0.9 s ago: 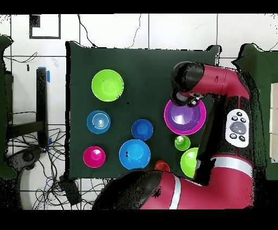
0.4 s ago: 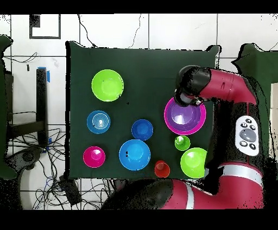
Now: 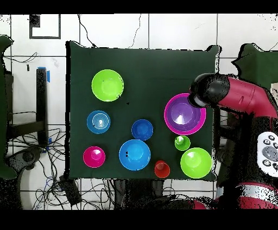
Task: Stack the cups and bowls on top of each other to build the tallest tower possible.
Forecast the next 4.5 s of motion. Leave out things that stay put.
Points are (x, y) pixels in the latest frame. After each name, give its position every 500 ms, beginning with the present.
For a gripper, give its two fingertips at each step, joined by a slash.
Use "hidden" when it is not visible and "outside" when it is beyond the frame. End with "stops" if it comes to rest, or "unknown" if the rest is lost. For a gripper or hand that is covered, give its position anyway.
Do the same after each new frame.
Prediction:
robot gripper: (192, 98)/(198, 103) (192, 98)/(198, 102) (191, 96)/(195, 102) (190, 95)/(194, 102) (189, 95)/(192, 102) (189, 94)/(190, 101) (188, 94)/(188, 101) (187, 93)/(186, 101) (182, 94)/(179, 101) (179, 95)/(175, 101)

